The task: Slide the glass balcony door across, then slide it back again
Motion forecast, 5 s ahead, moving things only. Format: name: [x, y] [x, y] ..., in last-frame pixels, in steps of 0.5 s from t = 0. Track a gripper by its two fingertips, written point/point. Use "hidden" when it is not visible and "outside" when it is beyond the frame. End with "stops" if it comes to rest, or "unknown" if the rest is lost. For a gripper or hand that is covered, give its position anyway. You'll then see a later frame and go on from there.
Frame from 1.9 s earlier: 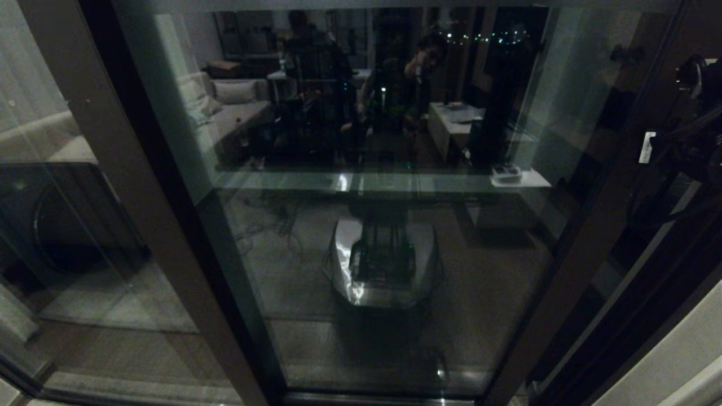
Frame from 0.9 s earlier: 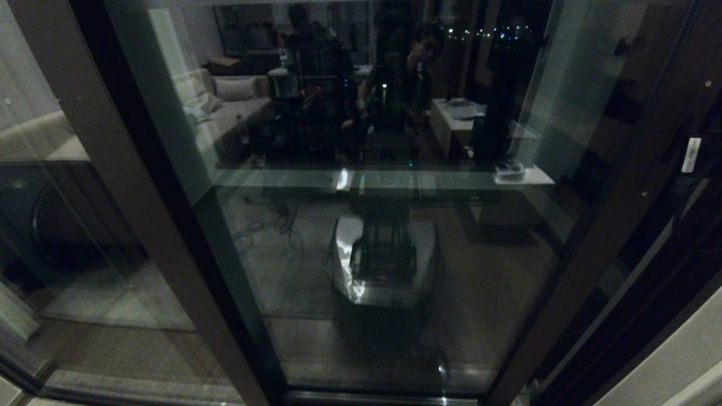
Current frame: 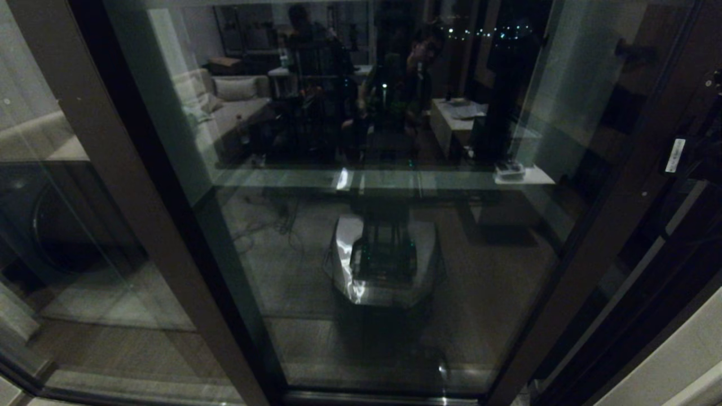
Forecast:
sliding glass door: [396, 194] [396, 194] [396, 194] [396, 194] [396, 194] [396, 194] [394, 196] [398, 196] [411, 195] [422, 194] [424, 194]
robot's right gripper: [667, 142]/[670, 142] [659, 141]/[662, 142] [658, 138]/[661, 139] [681, 136]/[683, 136] [665, 140]/[668, 140] [655, 143]/[658, 143] [648, 147]/[650, 147] [672, 148]/[674, 148] [692, 147]/[695, 147] outside outside

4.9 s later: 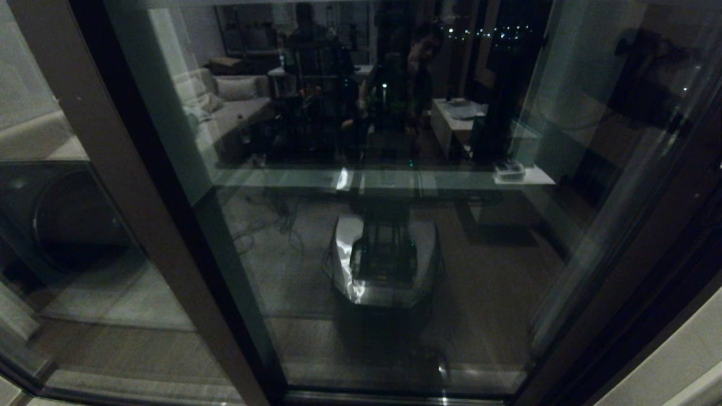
sliding glass door: [424, 194] [424, 194] [427, 194] [430, 195] [436, 195] stops
robot's right gripper: outside [715, 146]/[717, 146] [709, 153]/[711, 153] [721, 153]/outside outside outside outside stops

